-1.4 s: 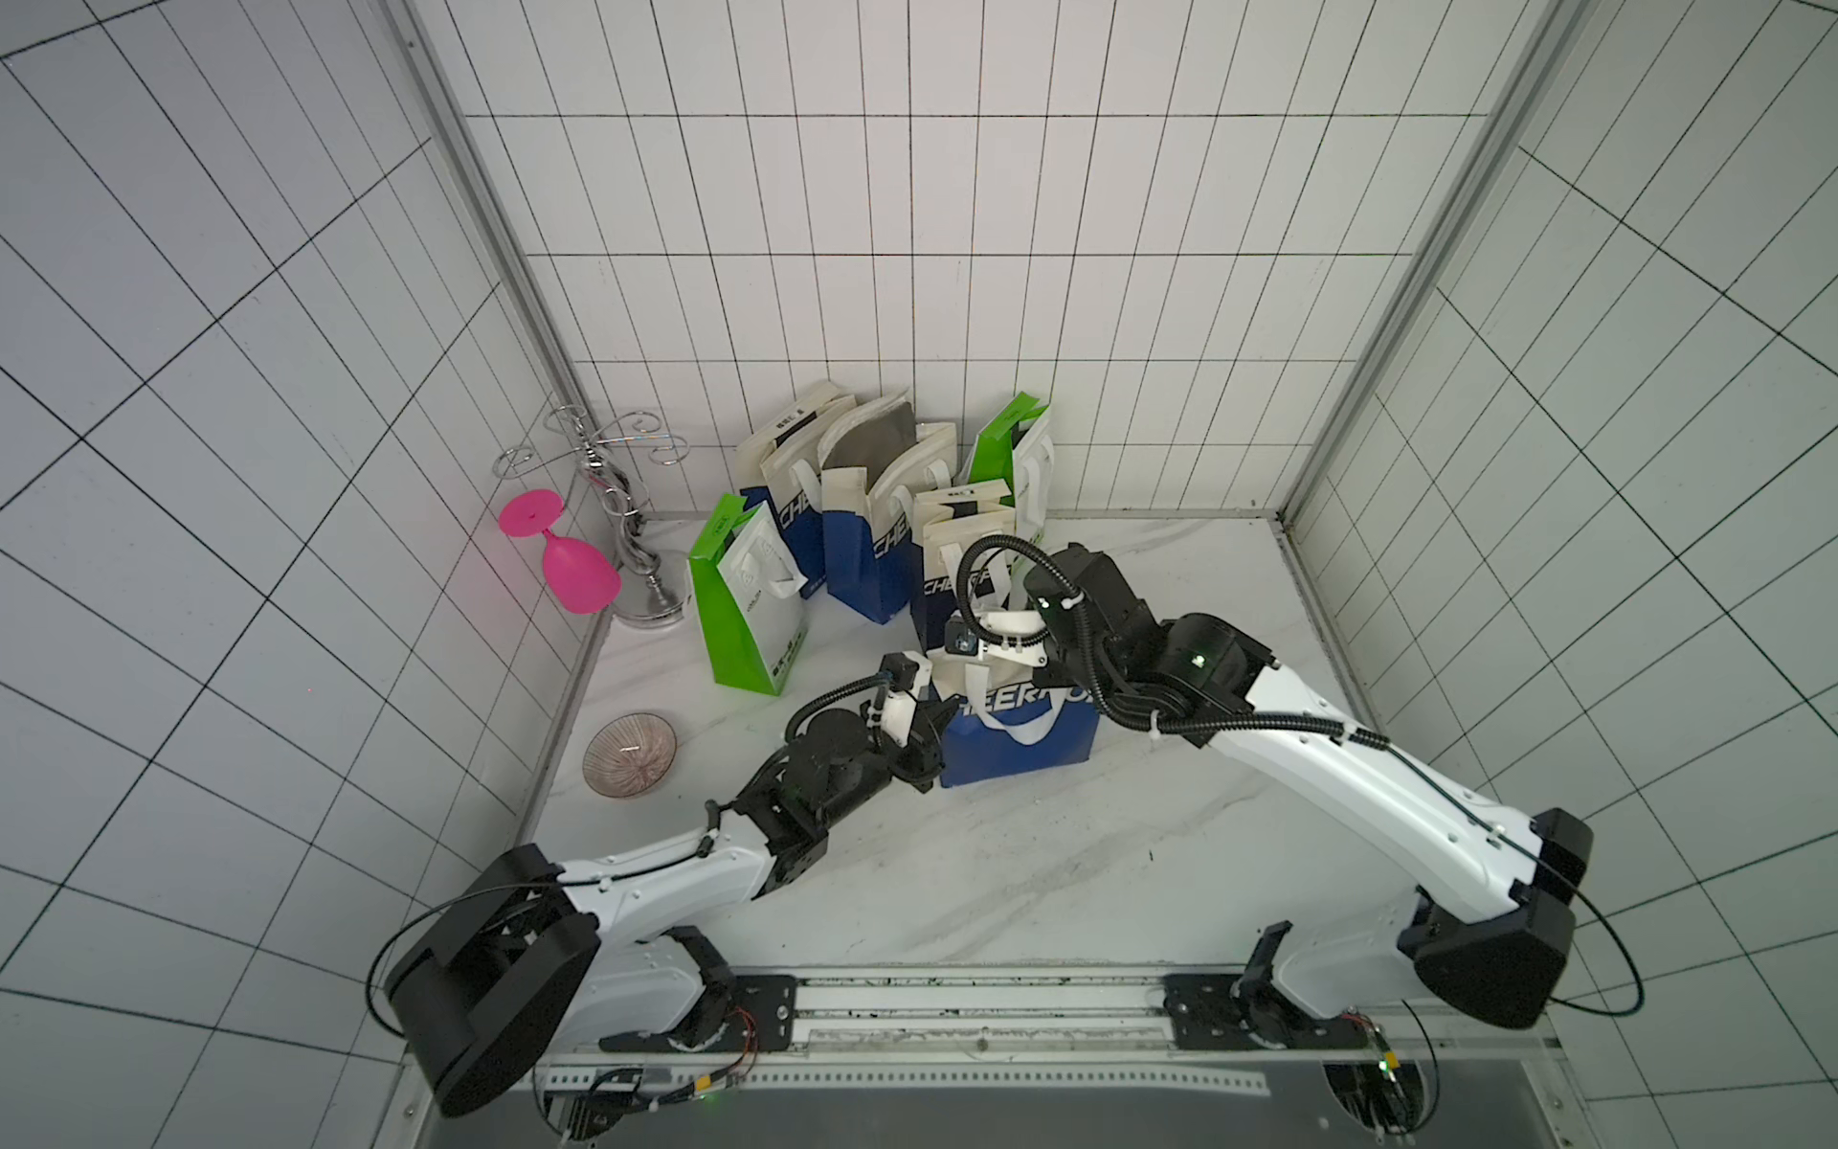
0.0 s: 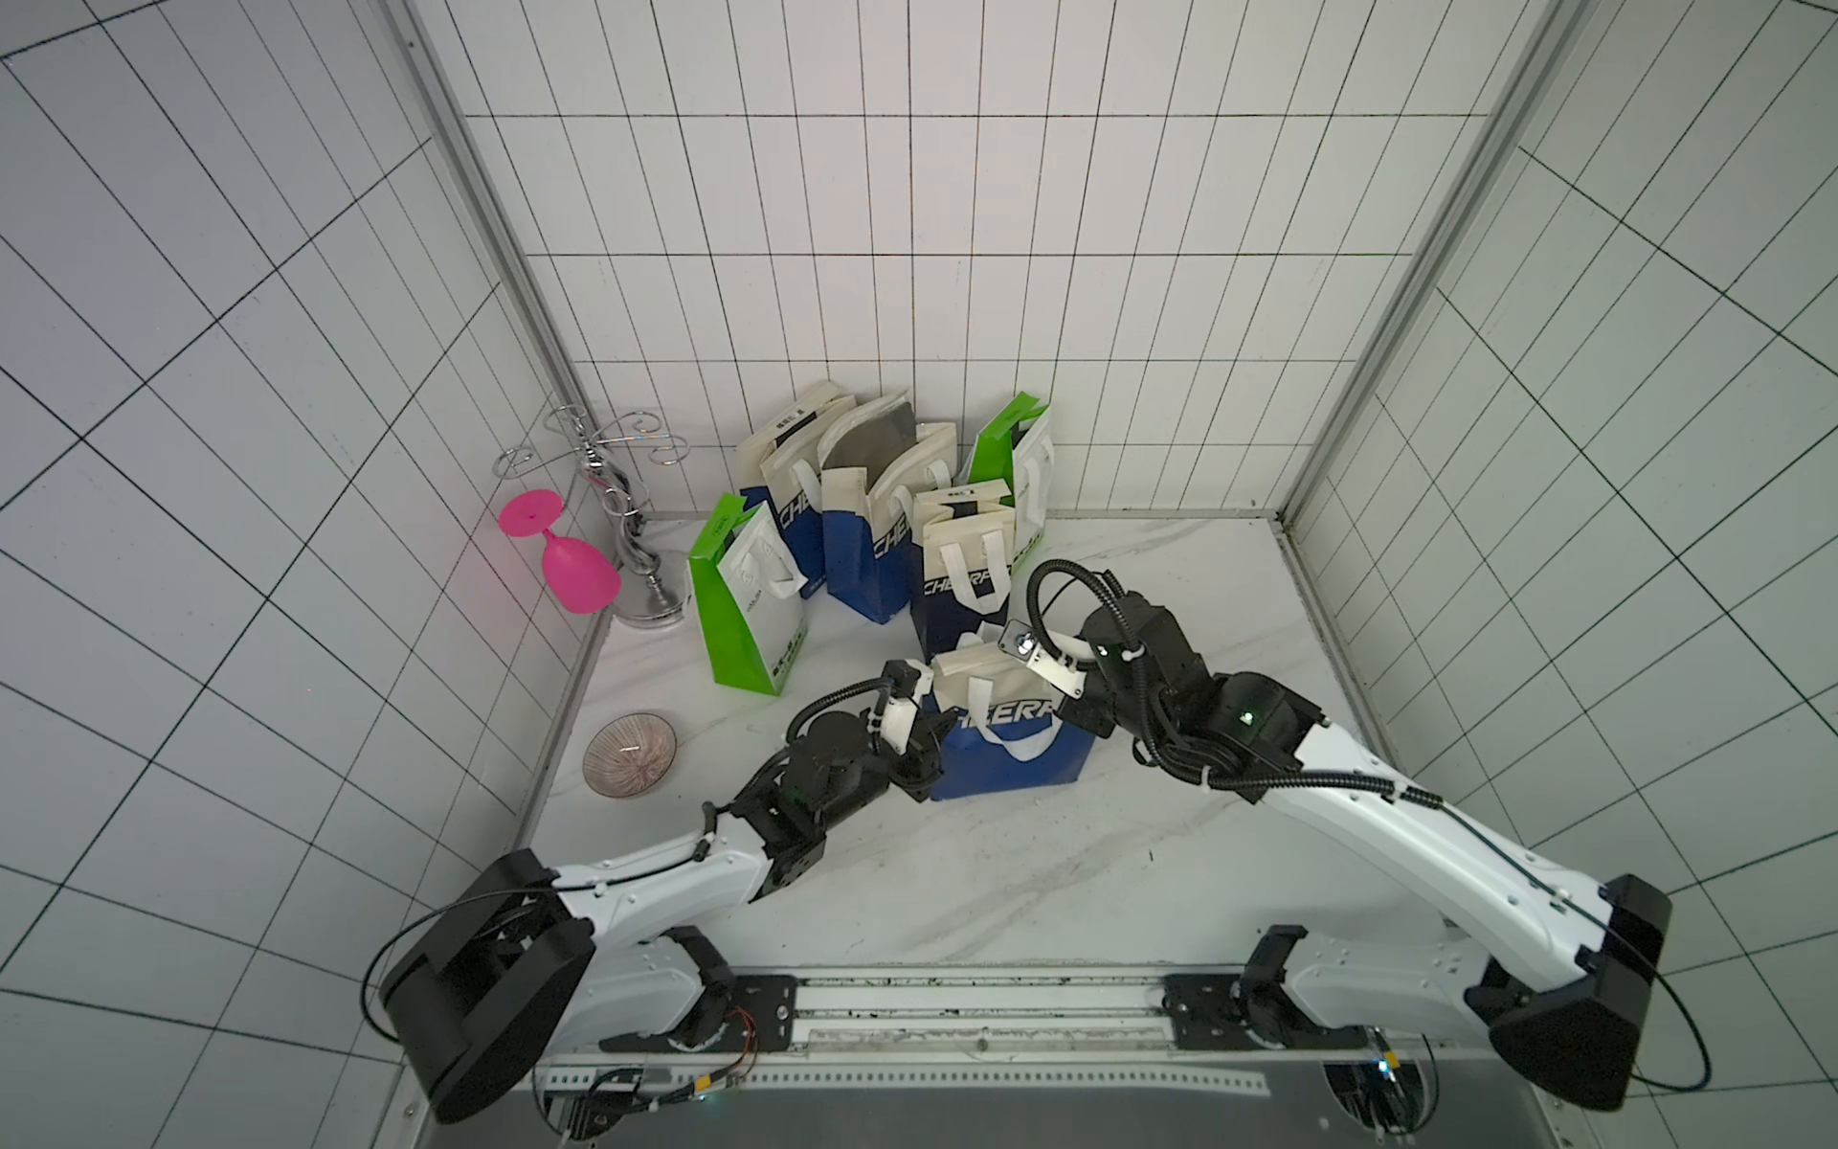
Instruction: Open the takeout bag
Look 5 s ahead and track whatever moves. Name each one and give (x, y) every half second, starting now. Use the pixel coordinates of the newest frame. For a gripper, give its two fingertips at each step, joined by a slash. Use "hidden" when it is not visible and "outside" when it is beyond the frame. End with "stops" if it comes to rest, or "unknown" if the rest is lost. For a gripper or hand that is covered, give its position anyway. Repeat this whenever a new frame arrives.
blue and cream takeout bag: (1008, 718) (1008, 718) (1013, 712) (1018, 705) (1015, 695) (963, 672) (877, 641) (821, 641) (821, 643) (829, 639) (841, 632)
robot's left gripper: (953, 716)/(954, 717) (952, 716)/(953, 717) (952, 712)/(953, 713) (952, 709)/(953, 710) (947, 720)/(948, 721) (902, 696)/(904, 696) (806, 665)/(808, 665) (733, 684)/(804, 676) (656, 723)/(734, 700) (682, 706)/(757, 695) (709, 650)/(779, 644)
robot's right gripper: (1055, 657)/(1060, 648) (1062, 654)/(1062, 653) (1061, 632)/(1061, 632) (1065, 615)/(1065, 614) (1076, 587)/(1077, 587) (1063, 580)/(1074, 564) (1069, 601)/(1083, 586) (1072, 646)/(1116, 615) (1186, 679)/(1237, 681) (1219, 677)/(1263, 688) (1203, 678)/(1261, 690)

